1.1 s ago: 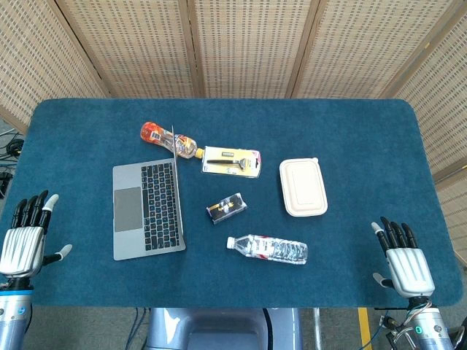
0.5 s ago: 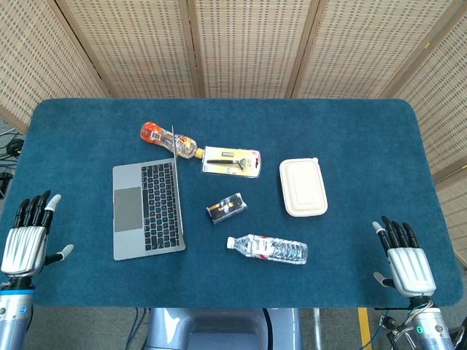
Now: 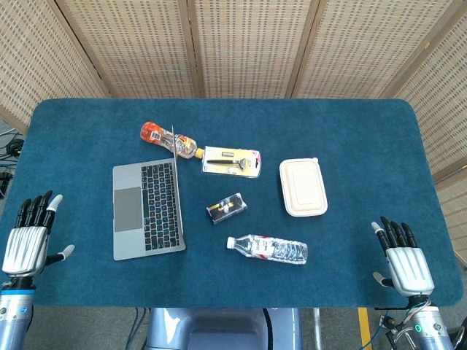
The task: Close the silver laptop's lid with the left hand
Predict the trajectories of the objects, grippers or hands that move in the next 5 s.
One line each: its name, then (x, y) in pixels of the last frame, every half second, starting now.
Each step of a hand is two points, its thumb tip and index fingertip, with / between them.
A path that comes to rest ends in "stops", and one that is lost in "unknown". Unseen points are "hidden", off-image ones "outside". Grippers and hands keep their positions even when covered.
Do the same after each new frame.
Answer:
left robot hand: (73, 246)/(61, 196) (72, 237)/(71, 192) (69, 221)/(85, 184) (90, 207)/(114, 172) (123, 195)/(150, 163) (151, 193)/(179, 165) (169, 194)/(197, 171) (170, 196)/(194, 178) (172, 197)/(191, 185) (172, 197)/(185, 190) (170, 198)/(179, 195)

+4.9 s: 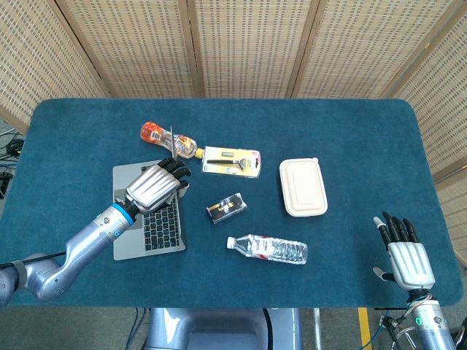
left robot hand: (171, 198)/(181, 195) (165, 198)/(171, 198) (153, 201)/(158, 201) (139, 207)/(144, 206) (125, 214)/(131, 213) (115, 220)/(120, 219) (111, 229)/(117, 226) (111, 228)/(118, 224) (112, 230)/(120, 223) (110, 221)/(120, 199) (88, 238)/(90, 191)

